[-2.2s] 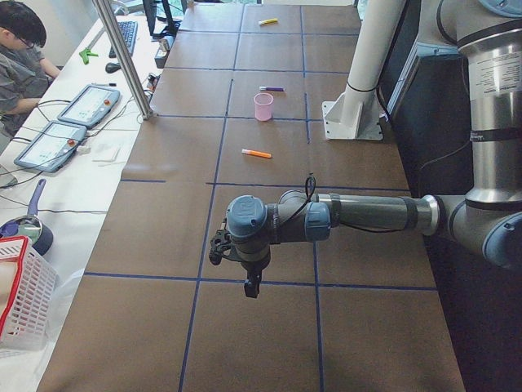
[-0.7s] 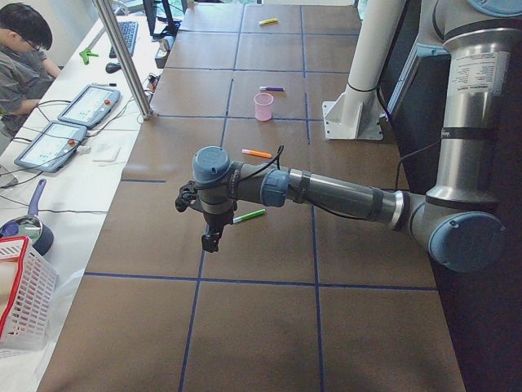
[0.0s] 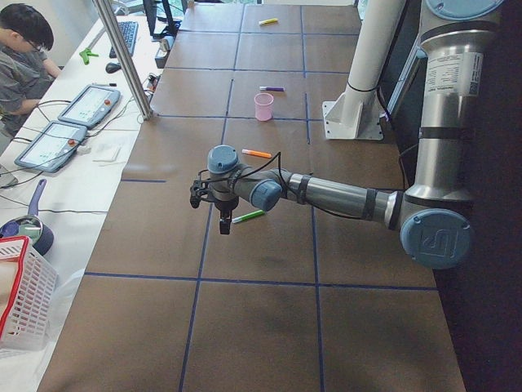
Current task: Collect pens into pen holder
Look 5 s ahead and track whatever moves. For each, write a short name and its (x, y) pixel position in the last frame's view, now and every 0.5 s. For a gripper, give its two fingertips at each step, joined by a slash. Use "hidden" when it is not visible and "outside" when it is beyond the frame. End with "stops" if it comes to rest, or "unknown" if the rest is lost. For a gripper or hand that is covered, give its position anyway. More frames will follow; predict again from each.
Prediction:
green highlighter pen: (249, 216) (249, 216) (249, 216) (249, 216) (249, 216) (249, 216) (245, 204) (236, 169) (232, 136) (231, 104) (247, 89)
robot's left gripper: (225, 234)/(229, 211) (237, 231)/(237, 211) (245, 226)/(243, 209) (242, 223)/(241, 211) (242, 222)/(241, 213) (242, 222)/(241, 214) (241, 216)/(241, 212) (232, 179)/(232, 175) (220, 131)/(222, 128) (228, 94)/(230, 92) (243, 88)/(244, 85)

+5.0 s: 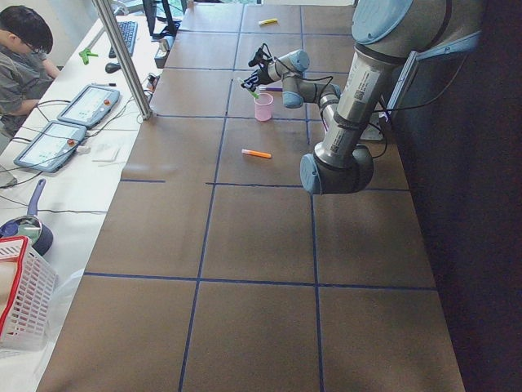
green highlighter pen: (248, 88) (254, 94) (259, 99) (261, 103) stops
robot's left gripper: (243, 88)/(245, 85) (251, 95)/(252, 93) (254, 95)/(256, 88) (254, 94)/(260, 80) (255, 102)/(261, 89) (255, 123)/(259, 108) (252, 134)/(254, 118) stops
robot's right gripper: (279, 0)/outside (279, 0)/outside (279, 0)/outside (279, 0)/outside (279, 0)/outside (278, 1)/outside (271, 10)/(269, 4) (267, 19)/(264, 13) (263, 22)/(260, 15) stops

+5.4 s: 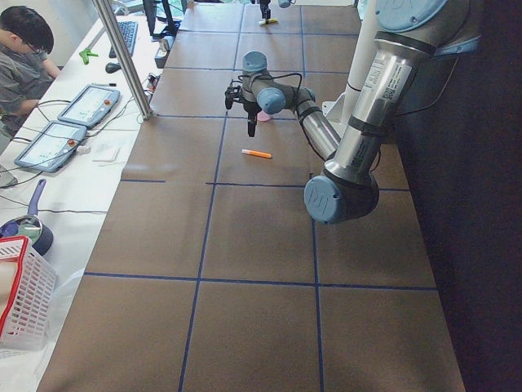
yellow highlighter pen: (268, 21) (268, 21) (268, 21) (268, 21) (268, 21) (268, 21) (262, 20) (253, 17) (244, 15) (240, 25) (239, 44)
robot's right gripper: (266, 24)/(263, 19) (267, 24)/(264, 19) (267, 24)/(264, 19) (267, 24)/(265, 20) (267, 24)/(265, 20) (266, 23)/(265, 22) (262, 22)/(261, 20) (251, 16)/(250, 15) (241, 13)/(241, 12) (234, 20)/(234, 19) (232, 40)/(232, 39)

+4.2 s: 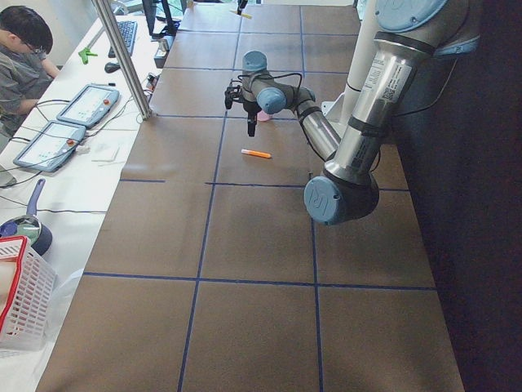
yellow highlighter pen: (241, 14) (239, 32) (238, 51) hidden hidden hidden hidden hidden (265, 105) stops
robot's left gripper: (253, 137)/(254, 120) (253, 136)/(254, 120) (253, 136)/(254, 119) (253, 135)/(254, 119) (253, 135)/(255, 119) (253, 135)/(255, 118) (253, 134)/(255, 118) (253, 134)/(255, 118) (253, 137)/(255, 120) (253, 143)/(255, 128) (249, 153)/(252, 139)
robot's right gripper: (239, 14)/(238, 13) (232, 27)/(232, 26) (234, 47)/(234, 47) (249, 67)/(249, 66) (257, 74)/(256, 73) (258, 80)/(258, 79) (261, 83)/(262, 81) (263, 83)/(264, 80) (262, 82)/(264, 76) (264, 78)/(267, 69) (262, 70)/(265, 61)

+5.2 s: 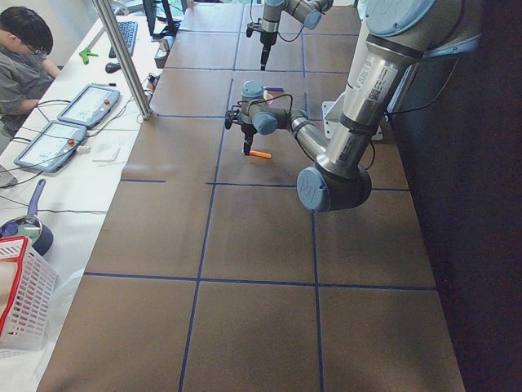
orange highlighter pen: (257, 154) (257, 154) (257, 154) (257, 153) (257, 153) (257, 153) (254, 132) (253, 114) (254, 101) (256, 88) (258, 88)
robot's left gripper: (248, 155)/(251, 142) (251, 158)/(253, 147) (252, 157)/(253, 151) (252, 157)/(253, 151) (252, 158)/(253, 152) (252, 156)/(253, 153) (250, 141)/(251, 138) (246, 109)/(247, 106) (254, 93)/(256, 90) (253, 84)/(254, 82) (250, 86)/(252, 83)

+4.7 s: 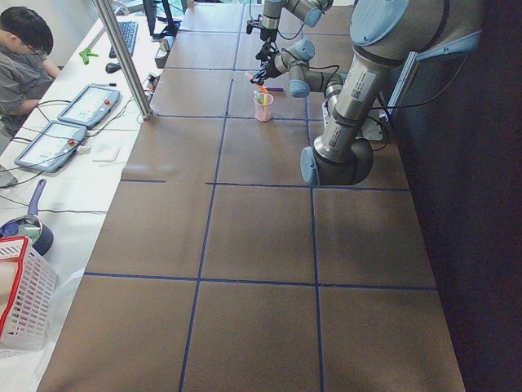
orange highlighter pen: (257, 83) (258, 90) (260, 97) (261, 104) stops
robot's left gripper: (251, 83)/(253, 81) (250, 88)/(251, 86) (249, 88)/(252, 86) (249, 89)/(259, 77) (246, 89)/(256, 77) (242, 101)/(251, 88) (245, 111)/(251, 97) stops
robot's right gripper: (262, 67)/(264, 58) (262, 67)/(264, 58) (262, 67)/(264, 58) (261, 66)/(263, 58) (261, 66)/(263, 58) (262, 66)/(264, 58) (264, 71)/(265, 62) (265, 79)/(267, 69) (262, 86)/(264, 77) (263, 89)/(264, 81) (263, 90)/(264, 83)

